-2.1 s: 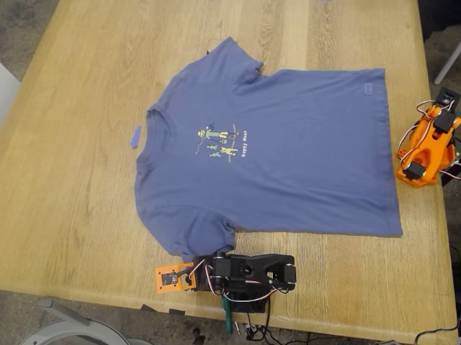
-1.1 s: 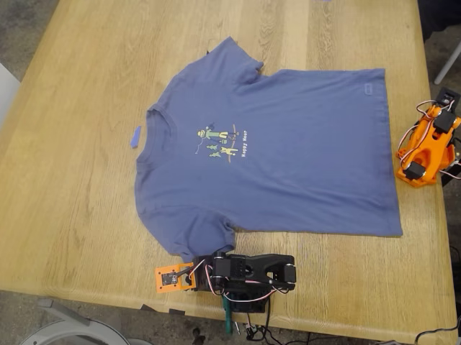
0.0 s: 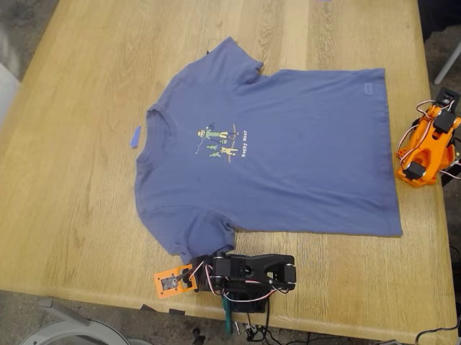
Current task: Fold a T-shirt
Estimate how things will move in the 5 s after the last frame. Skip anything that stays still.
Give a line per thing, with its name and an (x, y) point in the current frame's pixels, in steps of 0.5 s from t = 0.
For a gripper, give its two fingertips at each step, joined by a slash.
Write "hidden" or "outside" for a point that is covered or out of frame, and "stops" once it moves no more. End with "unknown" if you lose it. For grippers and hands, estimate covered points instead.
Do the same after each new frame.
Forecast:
left gripper: (195, 284)/(194, 277) (190, 287)/(189, 275) (181, 297)/(184, 267) (179, 280)/(192, 246) (175, 251)/(205, 224) (175, 236)/(211, 212) (166, 227)/(200, 202) (151, 215)/(180, 190) (136, 203)/(161, 178) (131, 199)/(153, 175) (133, 194)/(151, 175)
right gripper: (418, 125)/(423, 121) (409, 122)/(419, 116) (405, 91)/(413, 87) (396, 92)/(413, 83) (385, 108)/(400, 89) (362, 133)/(365, 110) (338, 152)/(336, 129) (315, 160)/(314, 138) (292, 167)/(293, 147) (282, 169)/(283, 151) (281, 169)/(283, 152)

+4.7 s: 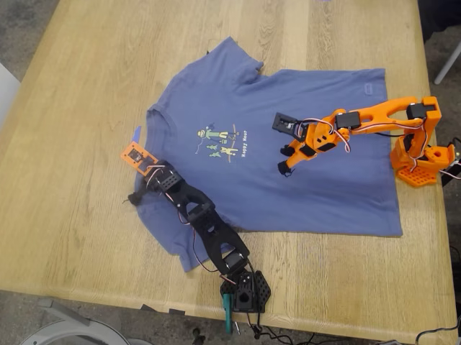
left gripper: (132, 200)/(153, 177) (134, 190)/(151, 173) (139, 182)/(150, 171) (146, 173)/(153, 166) (155, 168)/(159, 163) (160, 165)/(163, 162) (161, 165)/(164, 162) (161, 165)/(164, 162) (161, 165)/(164, 162) (163, 165)/(166, 162) (169, 164)/(172, 161)
right gripper: (282, 169)/(283, 151) (280, 170)/(282, 152) (281, 169)/(284, 153) (281, 169)/(285, 154) (285, 171)/(288, 157) (288, 177)/(291, 162) (286, 184)/(290, 168) (284, 190)/(287, 177) (281, 196)/(282, 187) (279, 199)/(279, 194) (283, 193)/(282, 189)

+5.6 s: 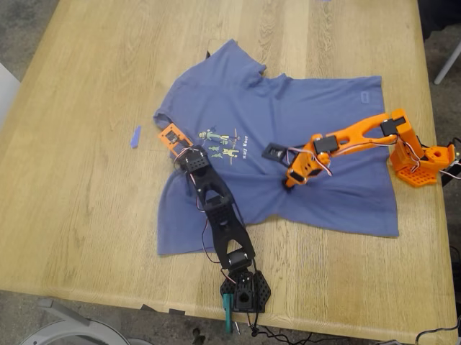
blue T-shirt: (267, 153) (270, 144) (273, 133) (275, 121) (282, 117) (286, 117) stops
left gripper: (176, 163)/(180, 160) (202, 146)/(206, 144) (215, 135)/(219, 133) (248, 119)/(253, 118) (284, 122)/(289, 122) (305, 138)/(311, 139) (304, 148)/(322, 151) (300, 152)/(330, 159) (306, 145)/(332, 158) (314, 146)/(331, 158) (317, 147)/(328, 156)
right gripper: (287, 186)/(285, 182) (274, 158)/(273, 154) (266, 134)/(265, 129) (267, 105)/(267, 100) (272, 97)/(272, 93) (280, 96)/(280, 92) (283, 95)/(283, 91) stops

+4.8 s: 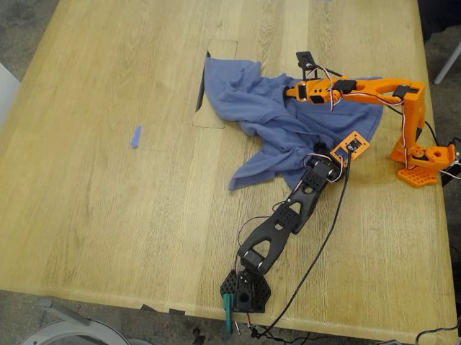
blue T-shirt: (287, 119) (287, 118) (287, 117) (287, 117) (286, 117) (285, 115) (283, 112) (280, 110) (281, 109) (294, 104) (317, 95)
left gripper: (318, 147)/(331, 157) (316, 147)/(323, 155) (310, 147)/(316, 152) (305, 144)/(310, 148) (296, 141)/(301, 144) (290, 131)/(296, 134) (289, 117)/(295, 119) (288, 101)/(294, 103) (288, 88)/(296, 90) (287, 78)/(300, 82) (287, 77)/(308, 86)
right gripper: (285, 93)/(285, 89) (285, 93)/(285, 88) (287, 91)/(287, 87) (289, 91)/(289, 87) (294, 90)/(294, 86) (300, 83)/(300, 79) (303, 72)/(304, 67) (306, 60)/(308, 55) (311, 48)/(314, 42) (326, 33)/(330, 27) (354, 14)/(360, 8)

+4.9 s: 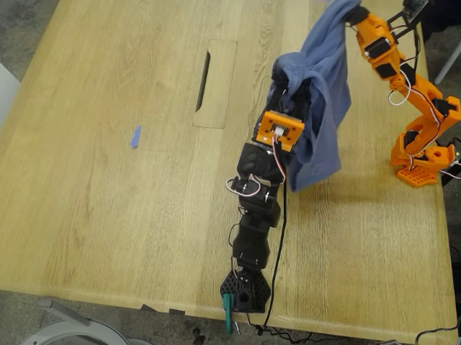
blue T-shirt: (314, 97) (330, 88) (353, 88) (372, 93) (383, 94) (387, 101) (373, 120) (356, 135) (349, 139) (338, 143) (321, 146)
left gripper: (282, 74)/(304, 82) (304, 90)/(326, 104) (333, 99)/(352, 122) (363, 106)/(382, 132) (367, 110)/(384, 134) (367, 127)/(382, 145) (351, 140)/(365, 157) (338, 150)/(348, 164) (328, 152)/(337, 161) (310, 151)/(318, 156) (279, 146)/(287, 149)
right gripper: (348, 16)/(354, 10) (378, 4)/(385, 0) (408, 0)/(416, 0) (423, 1)/(431, 0) (438, 3)/(445, 1) (440, 14)/(446, 8) (422, 38)/(427, 32) (401, 59)/(404, 52) (390, 69)/(393, 62) (369, 76)/(372, 70) (335, 80)/(338, 74)

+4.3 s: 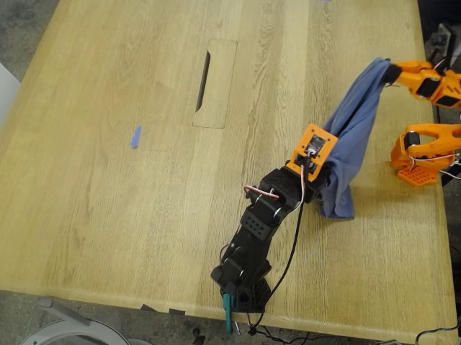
blue T-shirt: (345, 142) (328, 145) (311, 148) (299, 145) (289, 139) (280, 132) (274, 126) (271, 120) (271, 120) (278, 126) (284, 132)
left gripper: (323, 153)/(331, 160) (291, 148)/(299, 152) (260, 143)/(268, 144) (237, 137)/(245, 136) (220, 130)/(229, 128) (210, 121)/(218, 119) (202, 110)/(211, 109) (202, 107)/(210, 106) (204, 108)/(212, 106) (213, 114)/(221, 113) (224, 122)/(233, 121)
right gripper: (383, 75)/(386, 68) (349, 78)/(352, 72) (314, 82)/(318, 76) (285, 79)/(289, 73) (267, 74)/(271, 68) (261, 67)/(266, 61) (263, 60)/(267, 55) (259, 52)/(264, 47) (256, 51)/(260, 46) (274, 58)/(275, 52) (293, 69)/(292, 63)

